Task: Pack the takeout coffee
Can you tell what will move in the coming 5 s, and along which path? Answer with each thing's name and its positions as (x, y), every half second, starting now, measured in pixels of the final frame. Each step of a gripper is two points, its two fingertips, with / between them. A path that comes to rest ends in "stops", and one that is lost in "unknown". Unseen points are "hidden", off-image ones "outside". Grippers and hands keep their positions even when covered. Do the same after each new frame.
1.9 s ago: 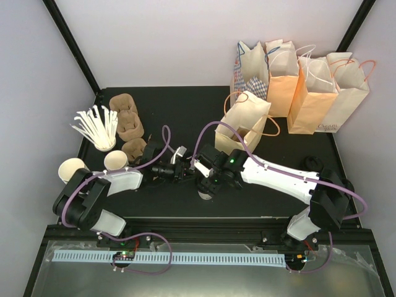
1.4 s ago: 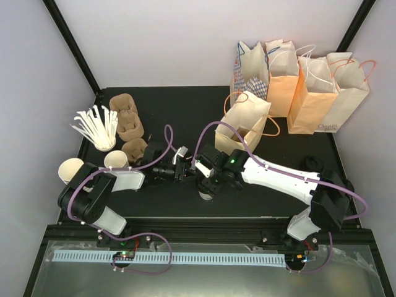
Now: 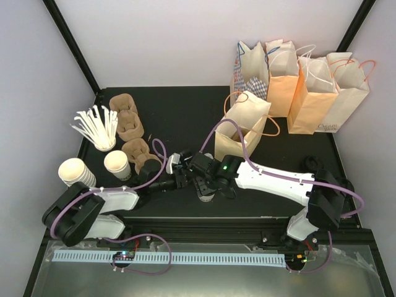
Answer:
white coffee cup with black lid: (206, 189) (206, 187) (207, 186) (209, 187) (210, 189) (206, 182) (206, 180) (206, 180) (202, 182) stops
robot's left gripper: (194, 180)/(199, 179) (193, 183)/(197, 182) (197, 181)/(200, 180) (196, 181)/(201, 180) (192, 182)/(201, 181) (185, 185)/(195, 182) (187, 181)/(196, 177) (190, 183)/(198, 179) (192, 173)/(198, 169) (192, 178)/(200, 175) (188, 177)/(198, 175)
robot's right gripper: (199, 188)/(215, 182) (198, 184)/(215, 182) (200, 182)/(217, 183) (201, 183)/(218, 182) (203, 183)/(221, 182) (200, 178)/(217, 174) (201, 181)/(216, 172) (202, 182)/(215, 170) (197, 183)/(210, 171) (193, 182)/(211, 166) (205, 180)/(220, 175)

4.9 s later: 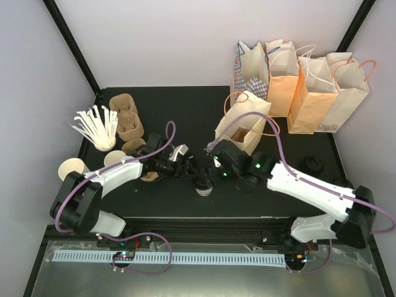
robot's right gripper: (200, 176)/(217, 168) (217, 190)/(222, 192) (218, 178)/(220, 180) (215, 179)/(217, 181) (214, 178)/(215, 180) (214, 178)/(215, 179) (214, 178)/(215, 179) stops

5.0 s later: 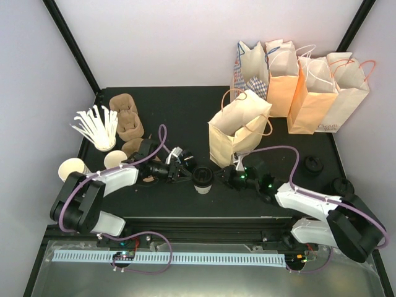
white coffee cup with black lid: (203, 180) (204, 181) (204, 181) (204, 181) (204, 181) (204, 181) (199, 177) (192, 167) (197, 163) (199, 151) (215, 123)
robot's left gripper: (192, 179)/(193, 178) (188, 179)/(193, 176) (181, 173)/(191, 170) (154, 161)/(168, 159) (144, 159)/(160, 156) (144, 160)/(160, 158) (145, 161)/(160, 159) (146, 126)/(161, 124) (152, 126)/(164, 121) stops
robot's right gripper: (213, 175)/(214, 176) (213, 178)/(220, 183) (203, 173)/(223, 173) (196, 176)/(219, 169) (193, 178)/(215, 171) (194, 178)/(213, 173) (194, 175)/(212, 171) (207, 162)/(215, 163) (218, 171)/(220, 154) (218, 167)/(223, 141) (226, 141)/(239, 122)

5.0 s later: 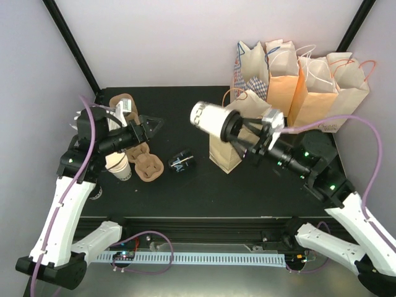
white coffee cup with black lid: (216, 121) (239, 97) (246, 106) (248, 122) (250, 138) (252, 154) (252, 163) (254, 166) (256, 166) (255, 164) (253, 161)
cream paper bag with orange handles: (238, 130) (238, 130) (238, 130) (239, 137) (241, 143) (242, 150) (243, 158) (245, 162) stops
robot's left gripper: (152, 128)/(163, 121) (184, 125)/(196, 119) (206, 109)/(222, 115) (219, 112)/(228, 116) (225, 117)/(225, 117) (232, 135)/(233, 136) (232, 137)/(232, 137) (240, 146)/(250, 155) (224, 120)/(236, 124) (224, 135)/(237, 133) (231, 144)/(241, 139)
robot's right gripper: (228, 136)/(241, 120) (252, 93)/(274, 96) (247, 106)/(268, 105) (241, 109)/(261, 106) (248, 136)/(269, 133) (251, 152)/(271, 151) (249, 166)/(267, 167) (252, 165)/(269, 166) (253, 163)/(270, 165) (252, 161)/(269, 162) (249, 161)/(266, 162)

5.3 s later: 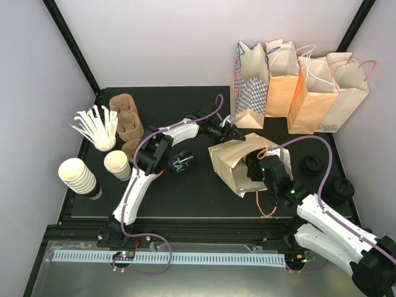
white coffee cup with black lid: (252, 161) (249, 158) (249, 154) (249, 146) (250, 144) hidden hidden (268, 142) hidden hidden hidden
cream paper bag with orange handles: (249, 163) (248, 161) (249, 157) (247, 147) (244, 142) (258, 144) (265, 145) (264, 145) (264, 156) (264, 173) (264, 173)
brown pulp cup carrier: (239, 160) (240, 159) (242, 156) (244, 152) (245, 149) hidden hidden (258, 142) hidden hidden hidden
robot's left gripper: (237, 147)/(245, 140) (239, 148)/(246, 140) (240, 148)/(246, 139) (239, 151)/(245, 142) (224, 144)/(234, 135) (215, 133)/(226, 126) (212, 122)/(224, 119) (238, 105)/(253, 112) (234, 112)/(247, 118) (244, 140)/(254, 157) (248, 191)/(248, 218)
robot's right gripper: (249, 160)/(266, 161) (247, 159)/(264, 159) (246, 152)/(263, 152) (246, 142)/(263, 143) (245, 139)/(262, 139) (243, 121)/(268, 120) (243, 123)/(268, 123) (261, 111)/(290, 116) (252, 112)/(279, 115) (263, 116)/(288, 123) (293, 133)/(313, 149)

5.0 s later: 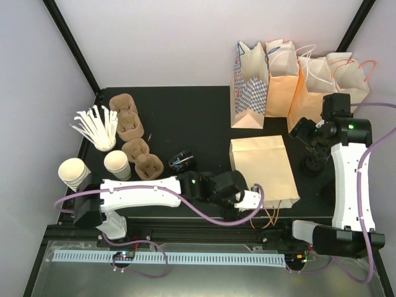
white coffee cup with black lid: hidden hidden hidden (271, 159) (257, 137) (242, 133) (234, 133) stops
cream paper bag with orange handles: (264, 173) (265, 173) (265, 165) (264, 157) (255, 138) (243, 133) (234, 132) stops
brown pulp cup carrier: hidden hidden hidden (257, 161) hidden (236, 141) (231, 141) stops
robot's left gripper: (249, 192)/(249, 220) (261, 194)/(260, 217) (262, 182)/(263, 182) (254, 134)/(254, 134) (236, 123)/(236, 123) (229, 119)/(230, 119) (210, 119)/(228, 118) (163, 142)/(186, 146) (169, 152)/(191, 154) (176, 154)/(193, 153) (179, 155)/(185, 155)
robot's right gripper: (293, 133)/(313, 149) (292, 135)/(312, 151) (293, 134)/(313, 149) (311, 125)/(333, 141) (292, 141)/(313, 154) (287, 140)/(308, 154) (285, 135)/(307, 150) (268, 157)/(287, 173) (260, 165)/(276, 180) stops

